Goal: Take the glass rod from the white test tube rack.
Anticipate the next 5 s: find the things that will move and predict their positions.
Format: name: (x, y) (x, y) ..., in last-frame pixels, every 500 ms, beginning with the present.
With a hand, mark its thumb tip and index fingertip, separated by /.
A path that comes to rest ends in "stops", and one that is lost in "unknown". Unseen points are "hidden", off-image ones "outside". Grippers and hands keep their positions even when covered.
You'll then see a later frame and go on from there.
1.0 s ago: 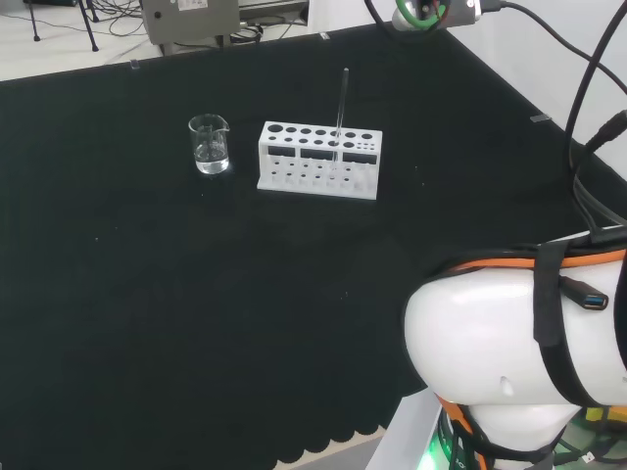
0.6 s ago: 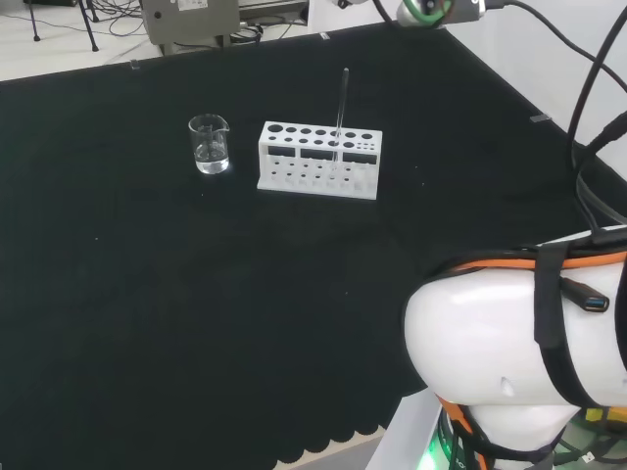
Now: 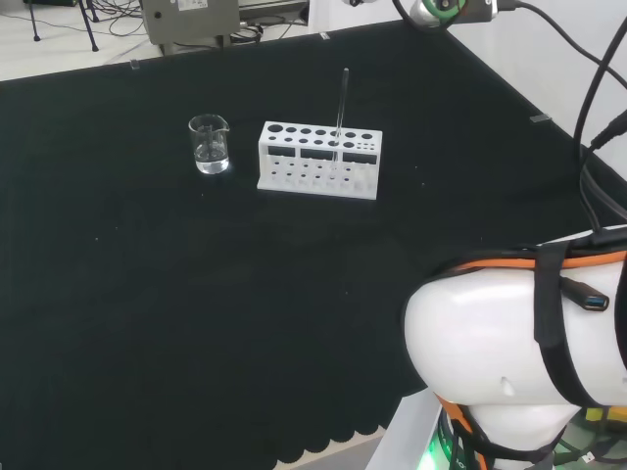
white robot hand: outside outside outside outside (335, 16)/(345, 1) (339, 18)/(349, 1) (346, 30)/(352, 5) (336, 70)/(342, 49) (328, 80)/(333, 62) (325, 85)/(329, 70) (326, 87)/(326, 73)

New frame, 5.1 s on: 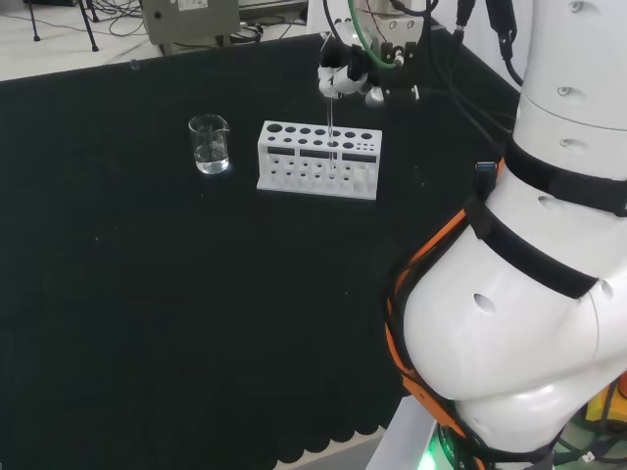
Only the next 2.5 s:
clear glass rod: (330, 122) (328, 119) (329, 109) (334, 82) (331, 65) (327, 56)
white robot hand: (326, 87)/(325, 73) (326, 84)/(321, 68) (326, 75)/(322, 58) (333, 48)/(329, 33) (338, 27)/(327, 29) (332, 17)/(324, 14)

